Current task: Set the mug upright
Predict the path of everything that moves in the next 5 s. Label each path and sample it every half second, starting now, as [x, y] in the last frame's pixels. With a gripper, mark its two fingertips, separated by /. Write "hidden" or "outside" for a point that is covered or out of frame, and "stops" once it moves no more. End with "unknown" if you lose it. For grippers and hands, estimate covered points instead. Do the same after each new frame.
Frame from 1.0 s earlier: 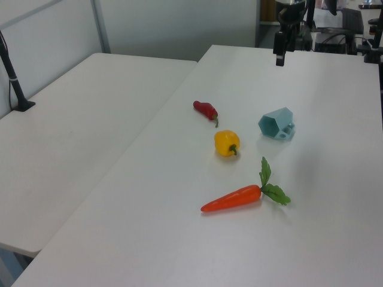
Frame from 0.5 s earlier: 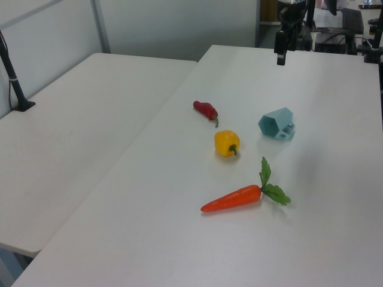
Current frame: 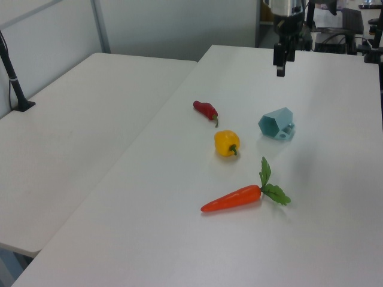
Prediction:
light blue mug: [276, 124] [276, 124] [276, 124] [277, 124] [281, 122] [284, 113] [288, 101] [278, 110] [271, 124] [269, 127] [269, 127]
gripper: [290, 61]/[280, 75] [286, 83]/[277, 102] [281, 101]/[272, 124] [283, 108]/[276, 128] [287, 110]/[284, 119] [287, 105]/[286, 108] [288, 91]/[288, 94] [277, 100]/[276, 102] [269, 117]/[268, 119] [268, 109]/[266, 121] [279, 65]/[272, 78]

